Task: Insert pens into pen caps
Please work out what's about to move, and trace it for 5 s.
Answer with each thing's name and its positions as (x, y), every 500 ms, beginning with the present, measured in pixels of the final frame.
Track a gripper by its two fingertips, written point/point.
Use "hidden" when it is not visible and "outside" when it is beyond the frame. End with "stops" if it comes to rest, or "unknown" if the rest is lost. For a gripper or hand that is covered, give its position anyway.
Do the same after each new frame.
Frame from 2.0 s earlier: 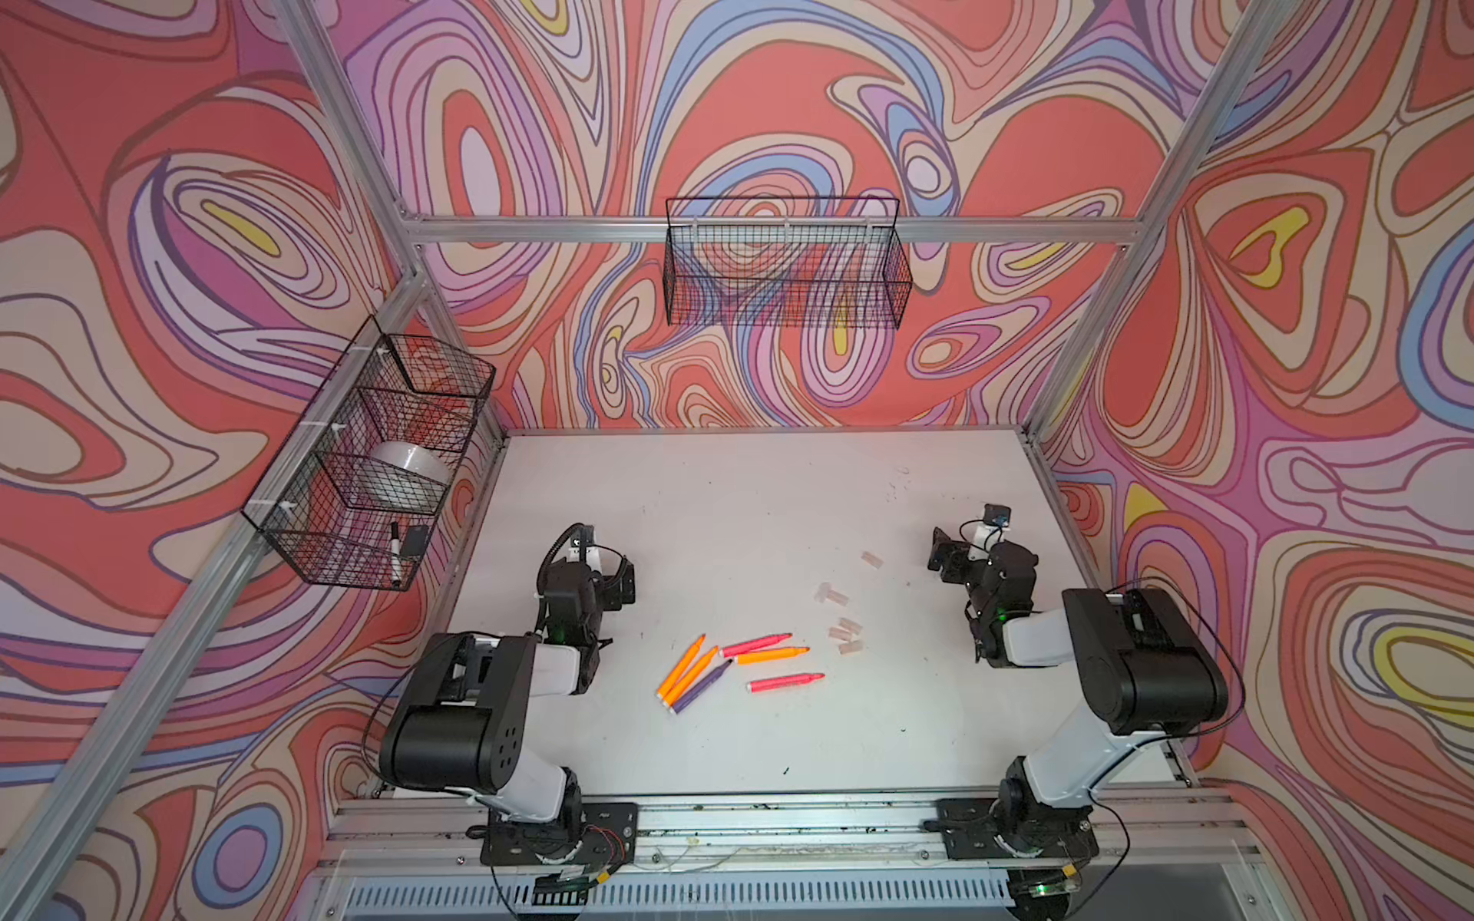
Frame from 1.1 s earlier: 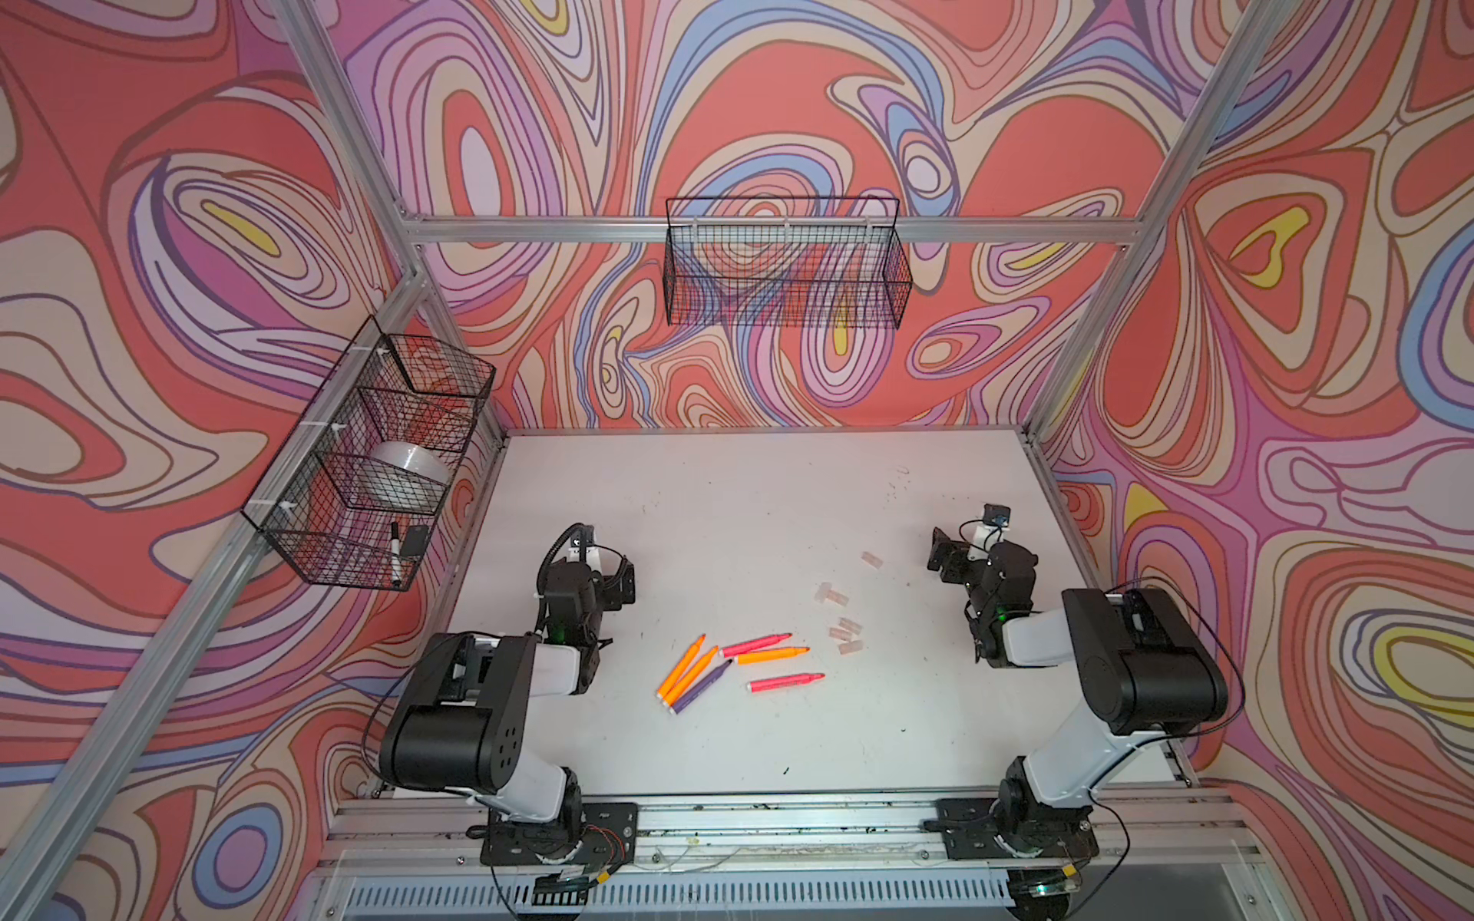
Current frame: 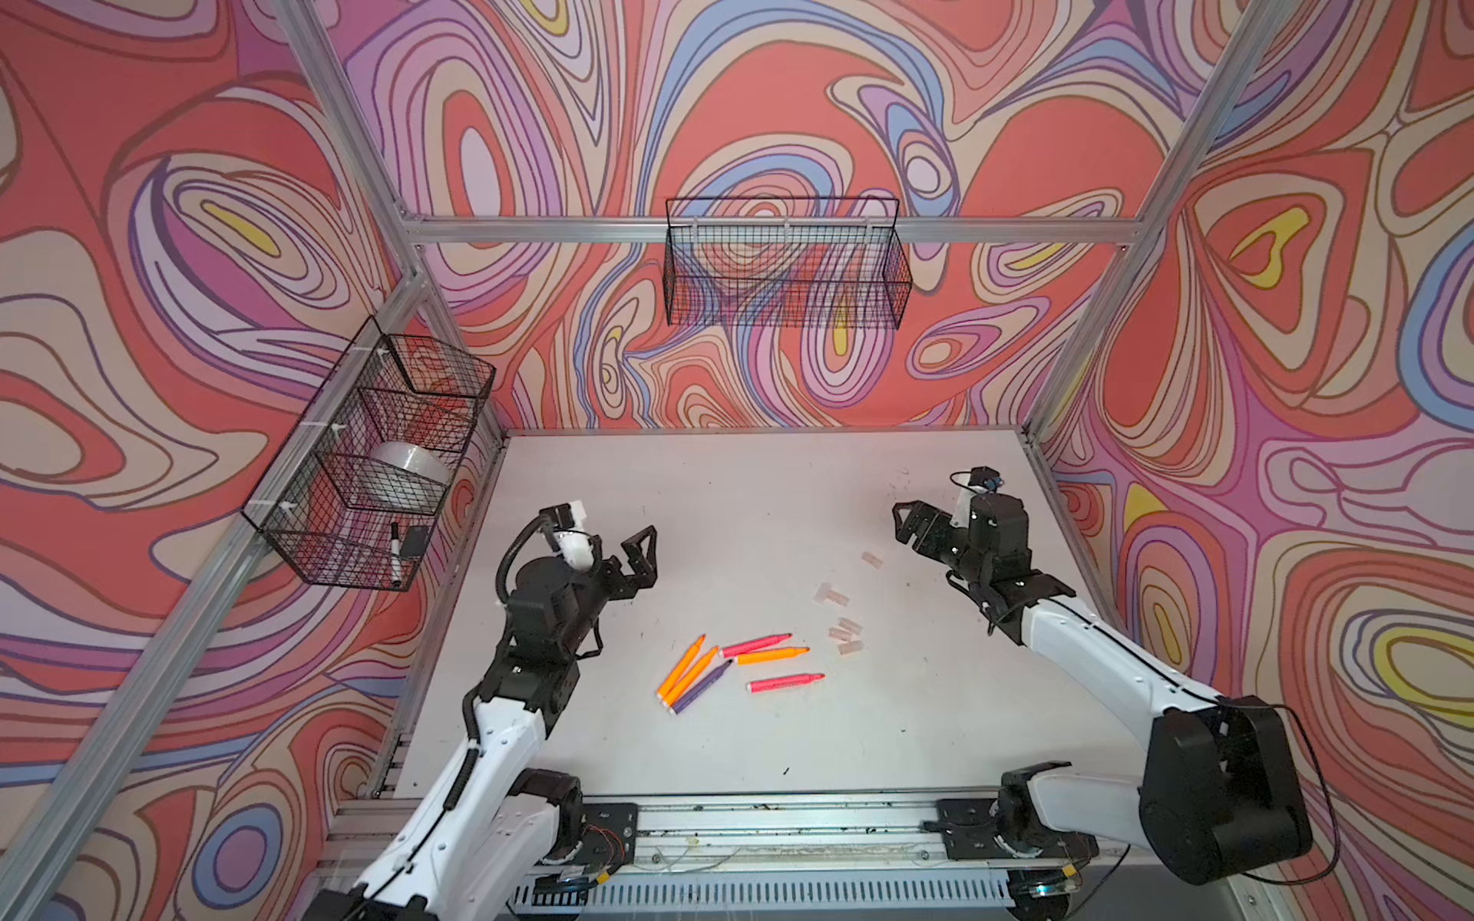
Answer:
robot's left gripper: (604, 539)/(654, 531) (714, 590)/(754, 604) (699, 608)/(737, 624) (692, 614)/(731, 629) (692, 614)/(732, 630) (690, 617)/(730, 631) (694, 631)/(730, 644) (719, 649)/(752, 663) (719, 637)/(750, 652) stops
robot's right gripper: (896, 506)/(939, 523) (861, 559)/(897, 571) (806, 583)/(829, 587) (806, 588)/(829, 591) (801, 585)/(826, 588) (812, 586)/(824, 588) (815, 587)/(822, 588) (813, 588)/(827, 589) (811, 571)/(833, 574) stops

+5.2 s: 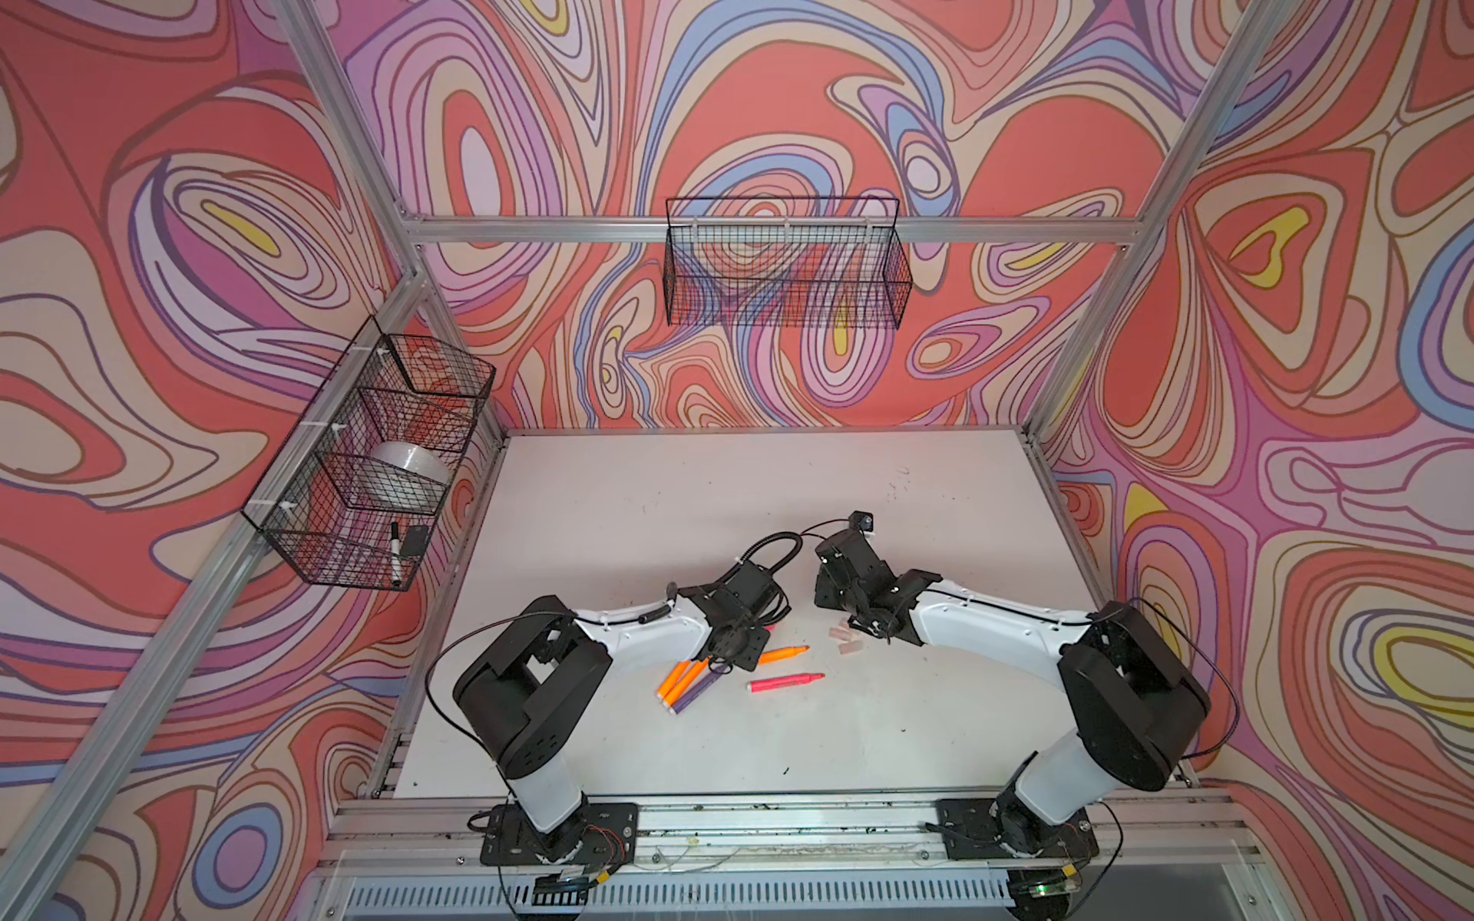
pink highlighter pen: hidden hidden hidden (761, 583) (762, 583) (760, 581) (740, 577) (719, 573) stops
robot's left gripper: (735, 639)/(753, 649) (747, 634)/(753, 637) (765, 590)/(771, 593) (762, 601)/(769, 604) (759, 600)/(774, 607) (763, 601)/(768, 604) (729, 591)/(735, 593) (716, 594)/(723, 595) stops
robot's right gripper: (822, 576)/(845, 579) (818, 577)/(840, 580) (771, 567)/(788, 572) (757, 567)/(760, 568) (757, 567)/(761, 568) (754, 564)/(757, 566) (770, 575)/(793, 583) (783, 580)/(806, 582) (797, 593)/(819, 593) (805, 587)/(827, 587) (810, 579)/(832, 578)

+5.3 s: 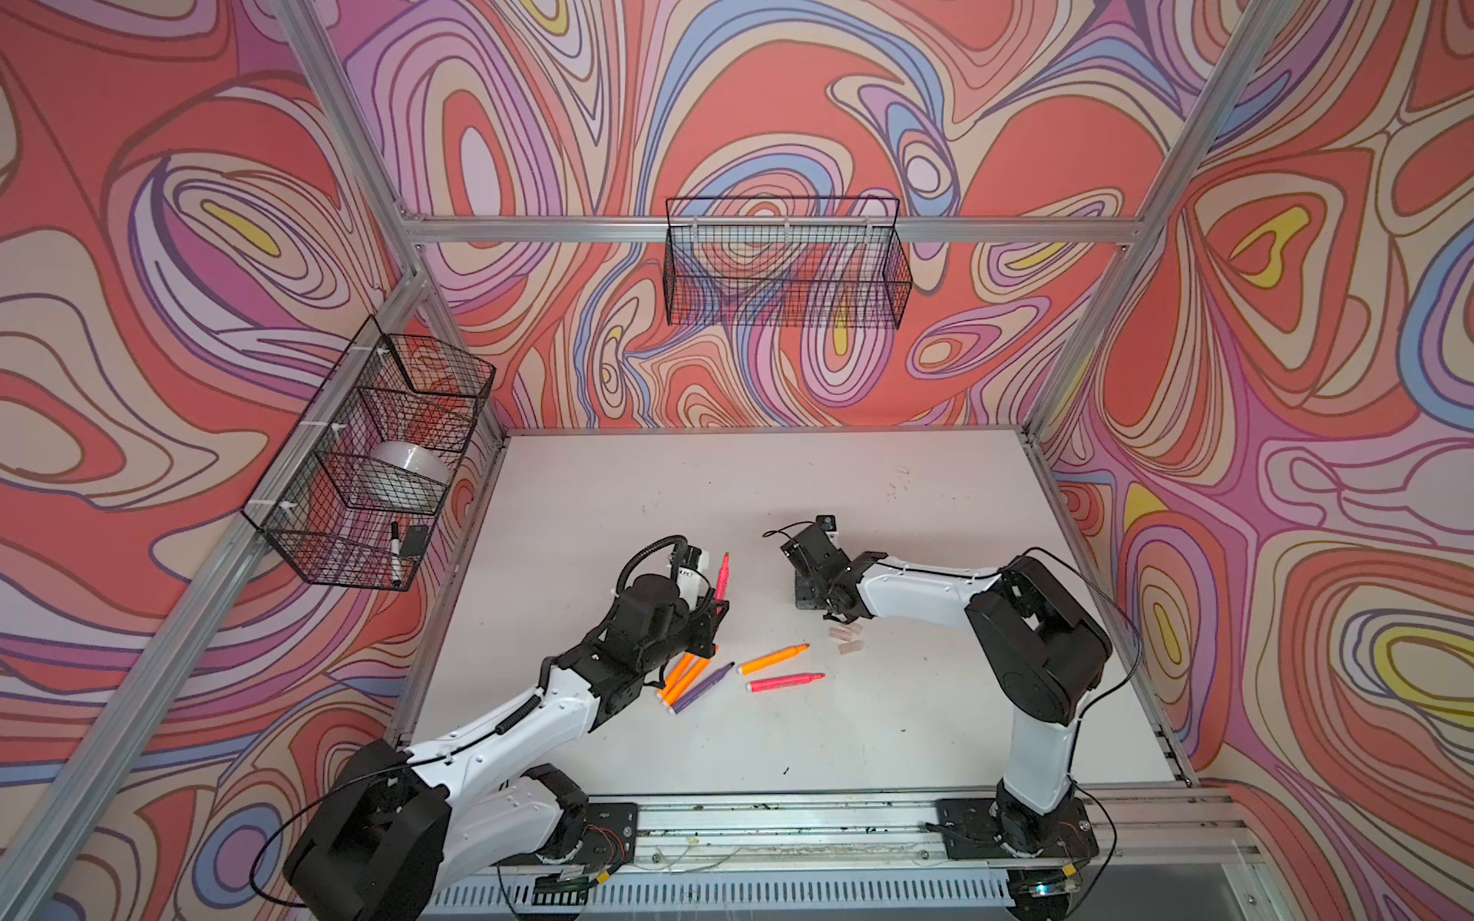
pink highlighter pen: (721, 583) (723, 583) (726, 583) (743, 583) (755, 586) (757, 586) (755, 585) (755, 587) (755, 594) (753, 604) (744, 613)
translucent pink pen cap: hidden hidden hidden hidden (767, 511) (764, 522) (760, 532) (758, 539) (758, 553) (756, 566) (750, 578)
robot's left gripper: (719, 603)/(726, 605) (720, 603)/(727, 606) (723, 605)/(729, 607) (741, 606)/(746, 609) (764, 612)/(769, 615) (759, 606)/(764, 608) (757, 603)/(762, 606) (757, 604)/(762, 606) (758, 607)/(763, 610) (759, 616)/(764, 619) (743, 628)/(748, 631)
robot's right gripper: (810, 584)/(830, 584) (814, 588)/(828, 588) (821, 587)/(826, 587) (817, 566)/(822, 567) (782, 495)/(786, 496) (762, 519)/(765, 520) (761, 524)/(764, 524) (755, 533)/(757, 534) (758, 548)/(761, 548) (758, 562)/(761, 561) (750, 580)/(754, 580)

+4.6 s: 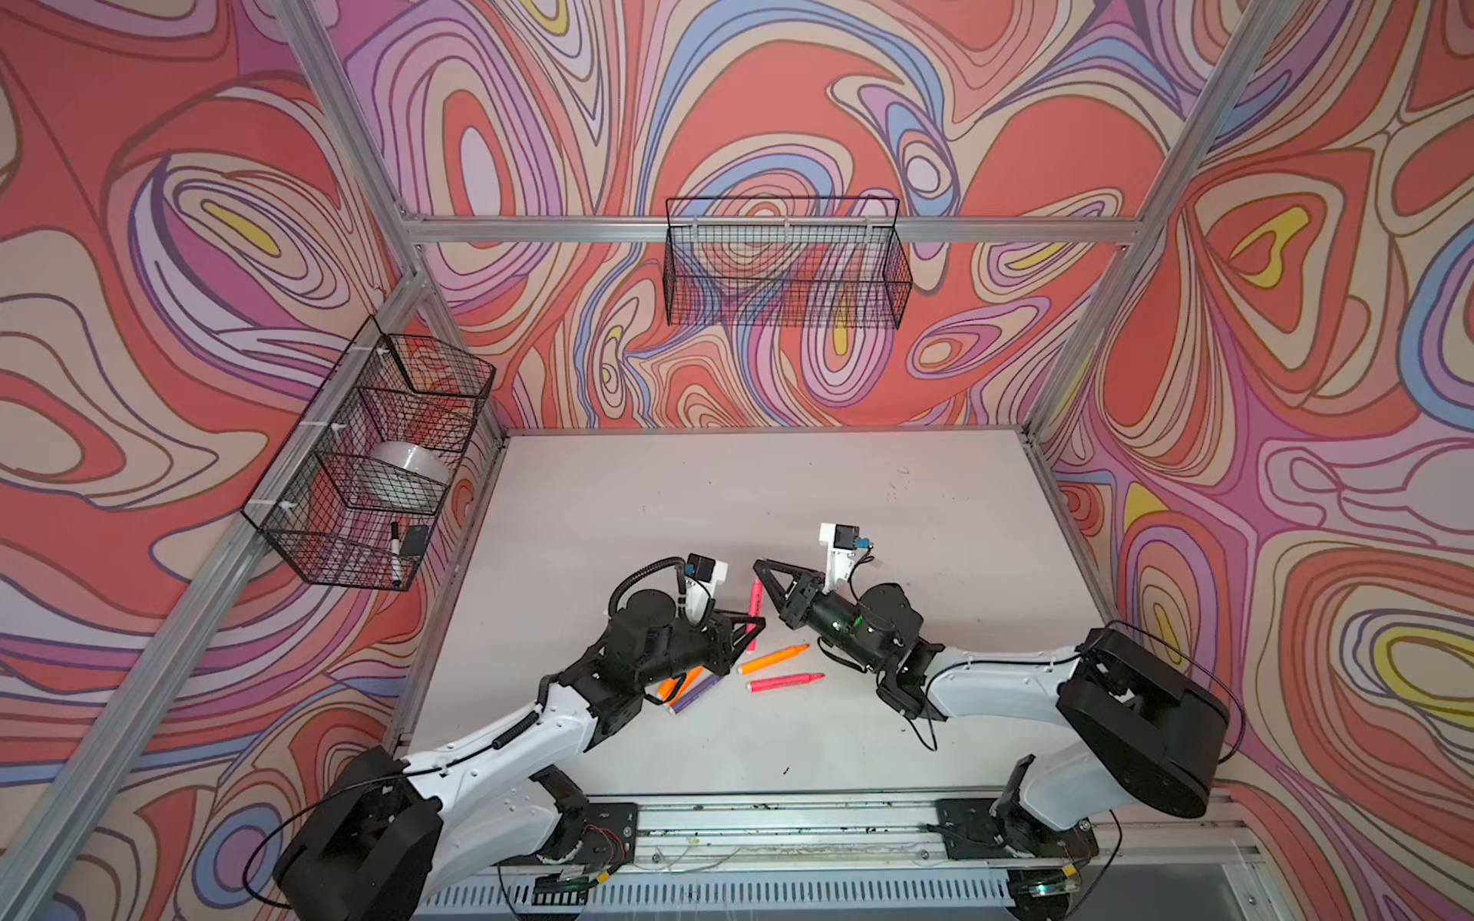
pink highlighter pen: (753, 606) (742, 615) (737, 576) (740, 588) (741, 593) (740, 594) (739, 592) (746, 594) (742, 591) stops
translucent pink pen cap: (755, 569) (748, 580) (739, 543) (747, 560) (748, 565) hidden hidden hidden hidden hidden hidden
robot's left gripper: (756, 619)/(761, 621) (740, 628)/(746, 631) (739, 591)/(745, 594) (749, 599)/(754, 603) (747, 600)/(752, 605) (745, 595)/(750, 600) (744, 593)/(749, 599) (748, 595)/(753, 600) (748, 593)/(754, 598) (734, 585)/(740, 590) (734, 589)/(740, 594)
robot's right gripper: (756, 565)/(758, 565) (749, 583)/(752, 583) (736, 590)/(754, 583) (729, 567)/(753, 557) (743, 538)/(770, 529) (730, 541)/(748, 535) stops

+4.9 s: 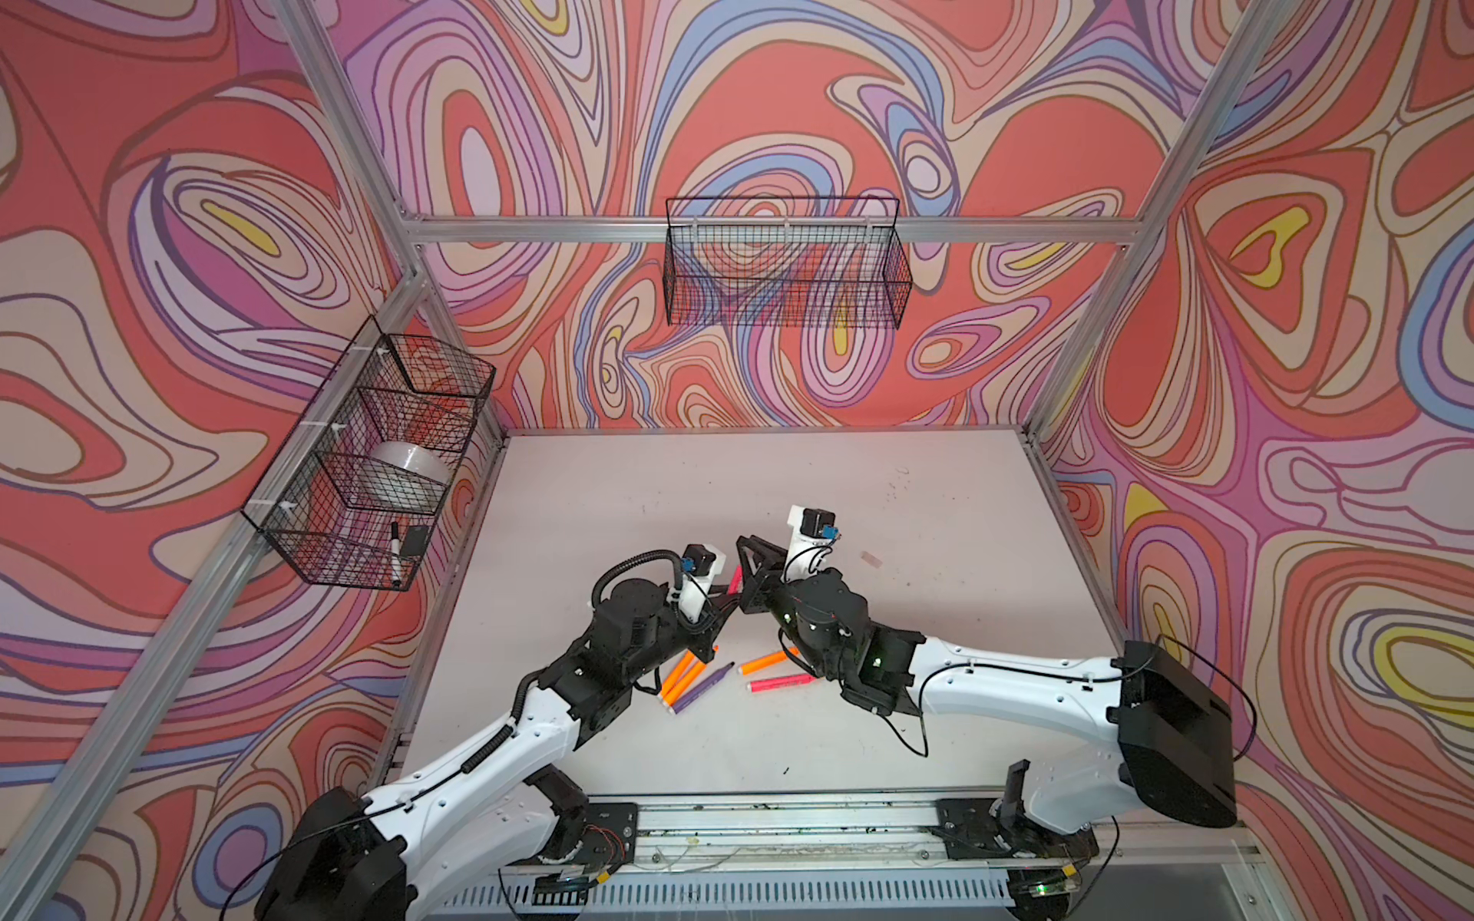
pink highlighter pen: (735, 587) (737, 592) (705, 562) hidden hidden hidden hidden hidden (672, 571) stops
translucent pink pen cap: hidden hidden (707, 532) hidden hidden hidden hidden hidden (672, 546) stops
robot's left gripper: (732, 587)/(739, 592) (744, 589)/(749, 594) (706, 572)/(713, 574) (668, 575)/(675, 574) (666, 586)/(672, 585) (670, 584)/(677, 583) (668, 583)/(683, 582) (675, 561)/(696, 561) (677, 600)/(702, 609) stops
robot's right gripper: (738, 544)/(743, 544) (738, 543)/(747, 542) (721, 582)/(768, 567) (755, 588)/(804, 580) (762, 583)/(810, 577) (763, 587)/(810, 582) (765, 588)/(812, 583) (760, 603)/(798, 603) (747, 652)/(779, 655) stops

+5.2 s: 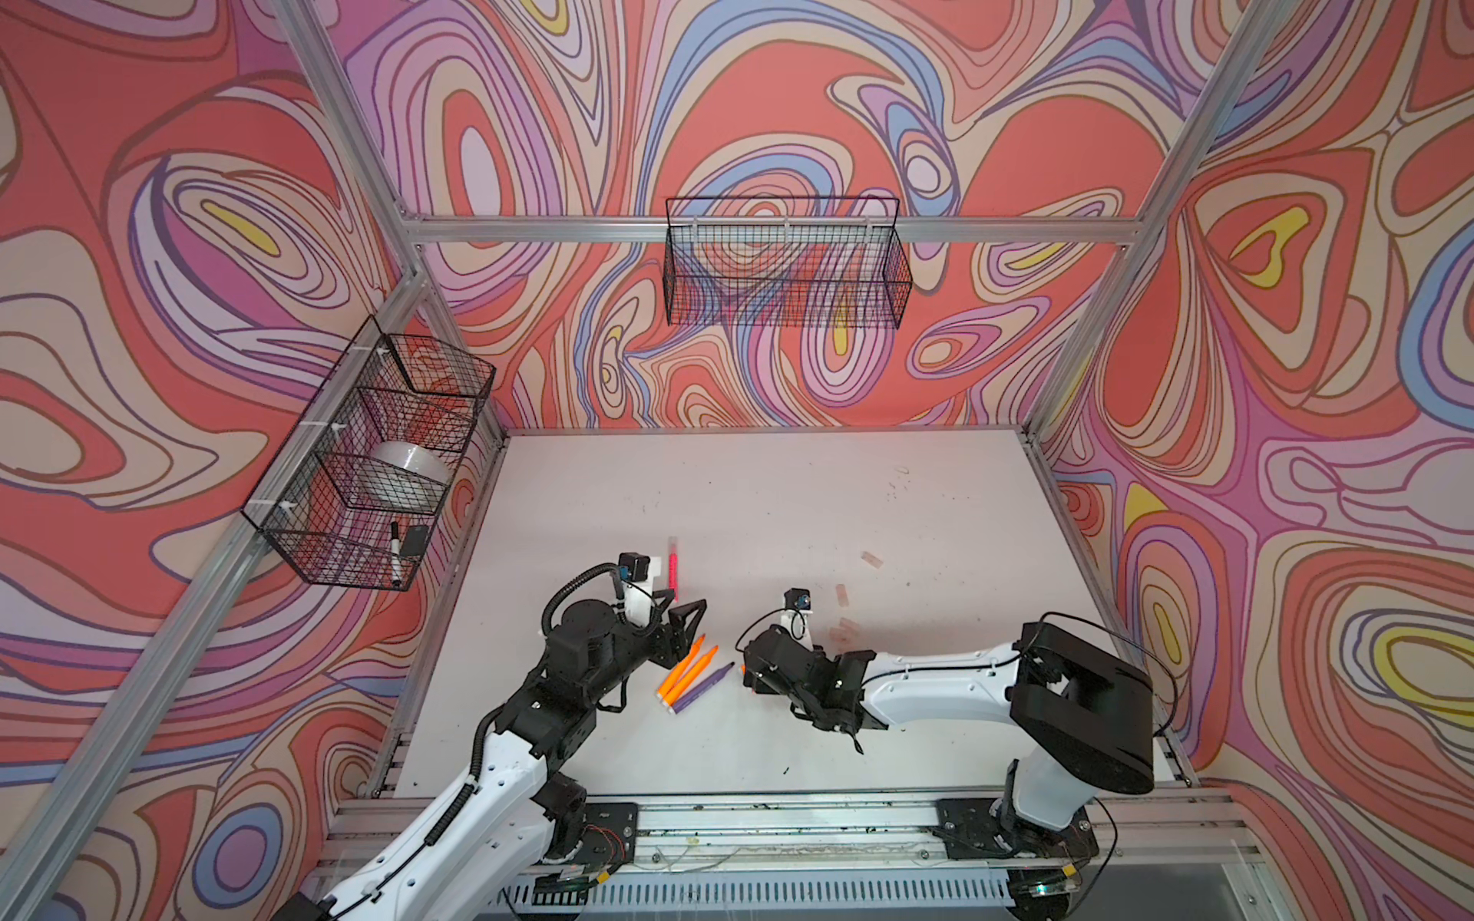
orange highlighter pen: hidden hidden hidden (774, 659) (775, 657) (776, 656) hidden hidden hidden hidden (753, 553)
robot's left gripper: (676, 594)/(705, 604) (674, 594)/(703, 605) (674, 595)/(703, 606) (673, 595)/(703, 606) (674, 595)/(703, 606) (674, 595)/(703, 606) (674, 595)/(703, 606) (674, 596)/(703, 606) (674, 596)/(704, 607) (703, 578)/(728, 591) (729, 570)/(749, 585)
robot's right gripper: (745, 651)/(786, 653) (737, 646)/(777, 648) (740, 631)/(775, 631) (746, 630)/(783, 627) (755, 626)/(772, 624) (755, 628)/(778, 625) (758, 633)/(770, 632) (764, 632)/(776, 630) (768, 631)/(773, 630) (775, 558)/(780, 558) (758, 534)/(763, 534)

